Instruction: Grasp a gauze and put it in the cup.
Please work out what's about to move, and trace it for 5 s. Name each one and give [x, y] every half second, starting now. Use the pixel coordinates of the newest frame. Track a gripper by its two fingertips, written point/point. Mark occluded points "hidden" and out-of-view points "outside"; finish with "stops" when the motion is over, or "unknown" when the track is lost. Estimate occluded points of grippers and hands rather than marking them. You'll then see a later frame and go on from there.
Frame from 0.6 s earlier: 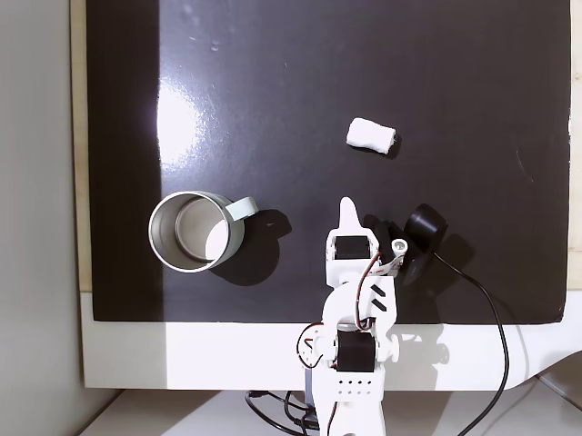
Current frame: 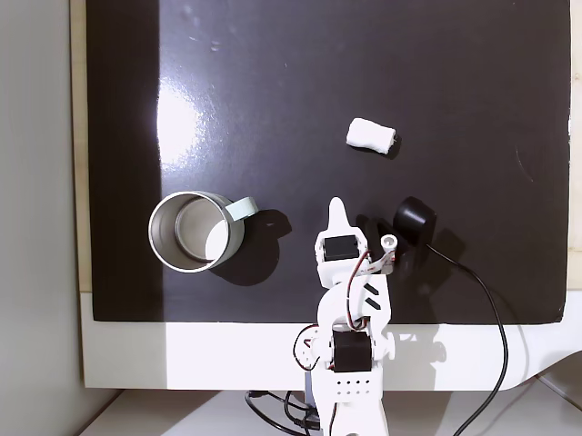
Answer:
gripper: [342, 199]/[342, 199] [344, 202]/[344, 202] [345, 203]/[345, 203] [363, 171]/[363, 171] [372, 154]/[386, 129] [368, 155]/[384, 125] [365, 158]/[378, 135] [368, 153]/[371, 148] [329, 141]/[331, 135] [230, 185]/[229, 178] [202, 234]/[199, 228]

